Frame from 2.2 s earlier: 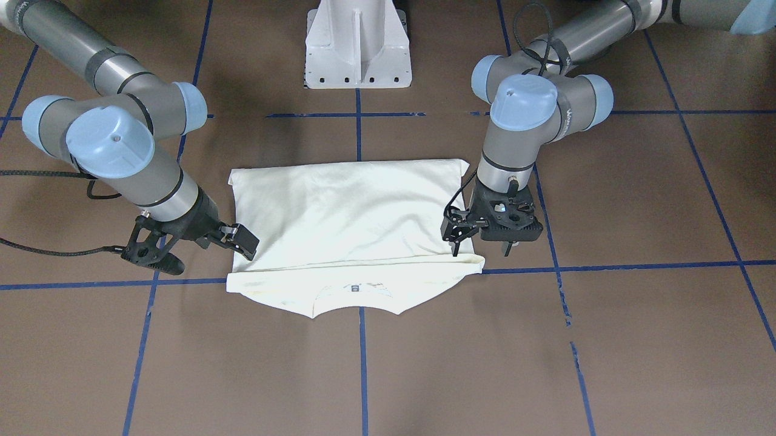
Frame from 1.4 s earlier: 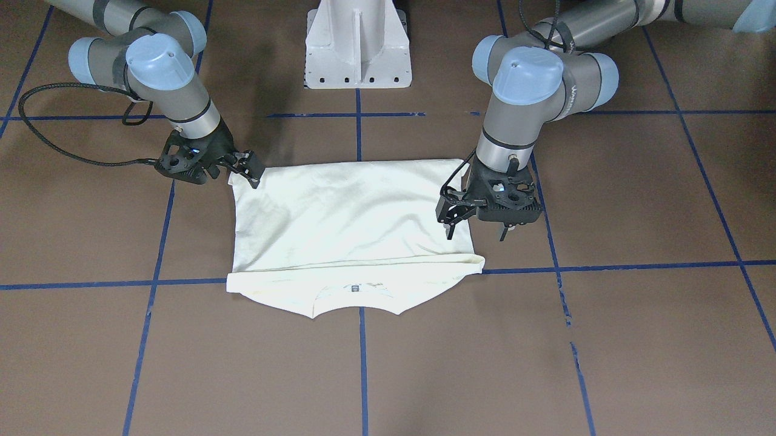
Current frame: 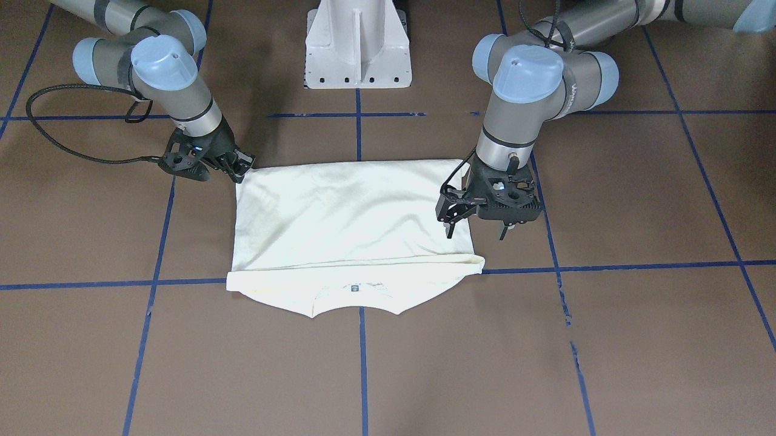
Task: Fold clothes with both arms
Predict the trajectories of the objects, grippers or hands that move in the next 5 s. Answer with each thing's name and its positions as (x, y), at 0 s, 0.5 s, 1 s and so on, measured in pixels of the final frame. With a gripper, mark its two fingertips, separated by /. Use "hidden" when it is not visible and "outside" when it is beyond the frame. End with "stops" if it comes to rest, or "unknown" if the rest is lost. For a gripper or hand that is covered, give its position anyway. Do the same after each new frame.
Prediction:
white T-shirt: (352, 233) (324, 207) (315, 193) (310, 183) (310, 183) (310, 183) (310, 183) (310, 183) (325, 191) (338, 204) (348, 227)
robot's left gripper: (496, 239)/(449, 237) (497, 239)/(450, 237) (497, 238)/(450, 237) (484, 223)/(440, 223) (455, 187)/(418, 196) (444, 167)/(414, 178) (437, 158)/(412, 169) (433, 166)/(420, 172) (430, 176)/(429, 176) (453, 232)/(452, 233) (447, 298)/(446, 298)
robot's right gripper: (240, 181)/(239, 181) (230, 135)/(229, 134) (249, 90)/(244, 89) (273, 96)/(245, 92) (283, 110)/(248, 107) (283, 115)/(248, 111) (282, 118)/(247, 114) (281, 120)/(247, 115) stops

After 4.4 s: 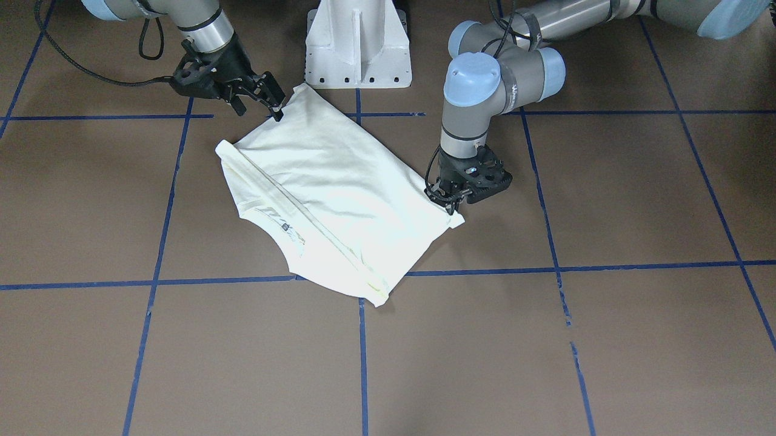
white T-shirt: (335, 197) (345, 220) (356, 242) (361, 254) stops
robot's left gripper: (450, 212)/(449, 212) (451, 280)/(450, 280) (442, 331)/(441, 331) (459, 348)/(444, 351) (497, 337)/(452, 344) (522, 285)/(475, 286) (526, 269)/(480, 269) (524, 268)/(478, 268) (521, 267)/(475, 267) (516, 265)/(470, 264) (509, 262)/(464, 260)
robot's right gripper: (280, 120)/(246, 116) (279, 123)/(245, 118) (279, 125)/(244, 120) (283, 128)/(248, 123) (296, 137)/(260, 133) (314, 151)/(273, 149) (318, 156)/(277, 158) (317, 154)/(278, 157) (312, 153)/(273, 155) (302, 160)/(262, 161) (274, 176)/(233, 175)

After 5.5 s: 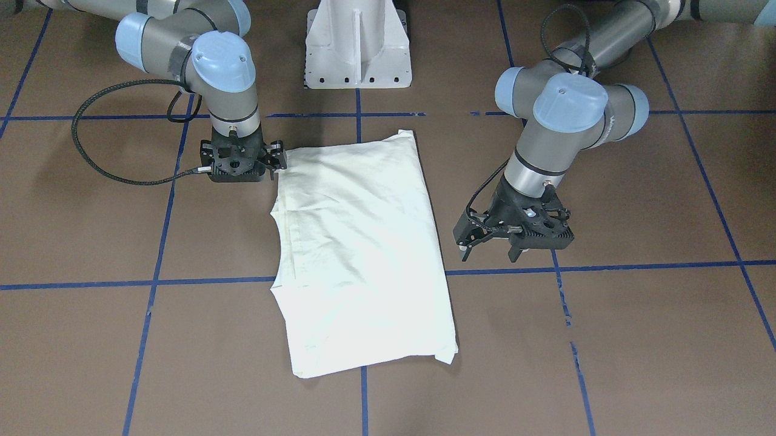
robot's left gripper: (507, 260)/(462, 259) (460, 211)/(421, 215) (420, 150)/(390, 161) (420, 142)/(395, 155) (419, 141)/(398, 152) (414, 139)/(397, 148) (413, 141)/(400, 148) (409, 142)/(408, 143) (407, 127)/(405, 128) stops
robot's right gripper: (272, 178)/(228, 178) (294, 167)/(247, 172) (299, 162)/(252, 168) (302, 160)/(256, 166) (302, 160)/(256, 166) (301, 159)/(254, 165) (300, 159)/(254, 165) (300, 159)/(254, 164) (301, 157)/(259, 153) (309, 152)/(275, 139) (309, 149)/(277, 134)

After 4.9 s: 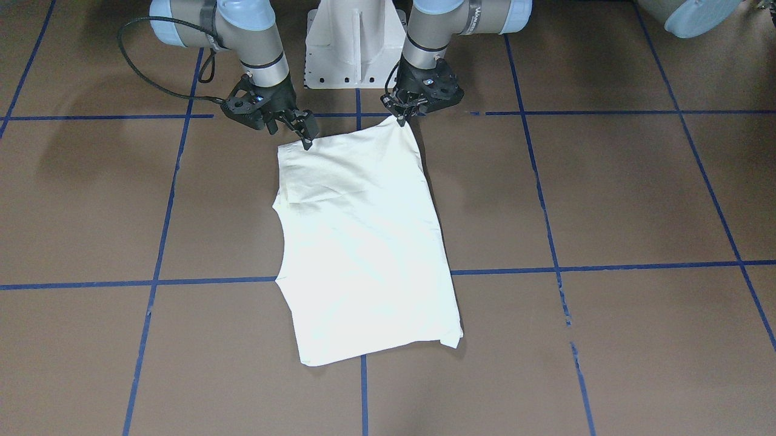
white T-shirt: (364, 242) (364, 242) (364, 242) (364, 242) (364, 242) (364, 242) (363, 240) (358, 224) (354, 207) (352, 212) (354, 232)
robot's left gripper: (402, 124)/(401, 125) (401, 123)/(400, 124) (401, 123)/(399, 123) (401, 123)/(399, 123) (401, 123)/(399, 123) (401, 123)/(399, 123) (401, 122)/(399, 123) (400, 111)/(398, 112) (395, 85)/(393, 85) (404, 114)/(402, 114) (413, 188)/(411, 188)
robot's right gripper: (308, 149)/(277, 135) (309, 153)/(277, 138) (308, 159)/(276, 145) (307, 162)/(275, 149) (306, 163)/(279, 152) (298, 161)/(290, 158) (301, 160)/(299, 159) (296, 133)/(294, 132) (295, 110)/(293, 109) (281, 150)/(279, 150) (285, 203)/(283, 202)

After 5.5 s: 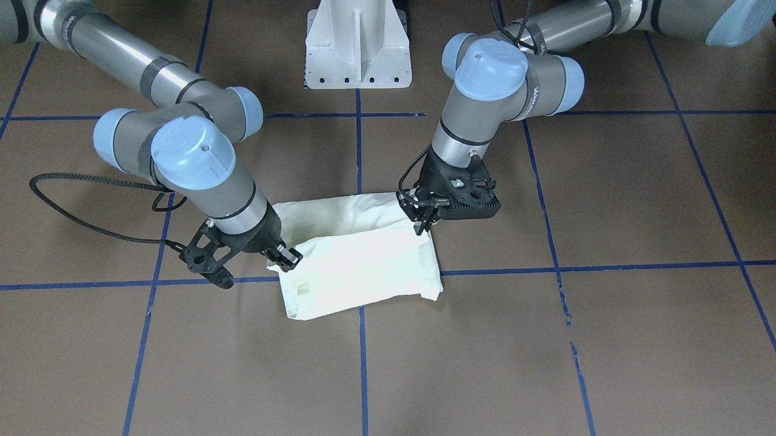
robot's left gripper: (420, 232)/(417, 232) (418, 261)/(415, 261) (424, 268)/(421, 268) (461, 285)/(427, 287) (449, 270)/(408, 267) (425, 246)/(388, 242) (413, 229)/(377, 223) (409, 197)/(375, 190) (393, 170)/(360, 163) (421, 178)/(389, 168) (565, 247)/(524, 234)
robot's right gripper: (289, 266)/(287, 265) (293, 287)/(291, 285) (291, 294)/(284, 289) (276, 317)/(243, 297) (272, 321)/(230, 301) (269, 323)/(226, 303) (267, 323)/(225, 304) (267, 322)/(225, 303) (266, 320)/(223, 301) (230, 317)/(187, 299) (98, 303)/(41, 296)

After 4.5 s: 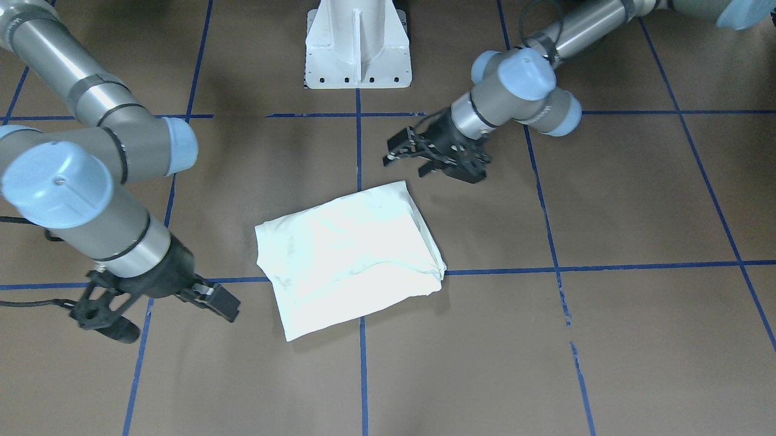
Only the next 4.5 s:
robot's left gripper: (420, 177)/(387, 167) (562, 246)/(522, 232) (746, 269)/(690, 255) outside outside outside outside outside outside outside
robot's right gripper: (232, 317)/(188, 299) (101, 303)/(44, 296) outside outside outside outside outside outside stops

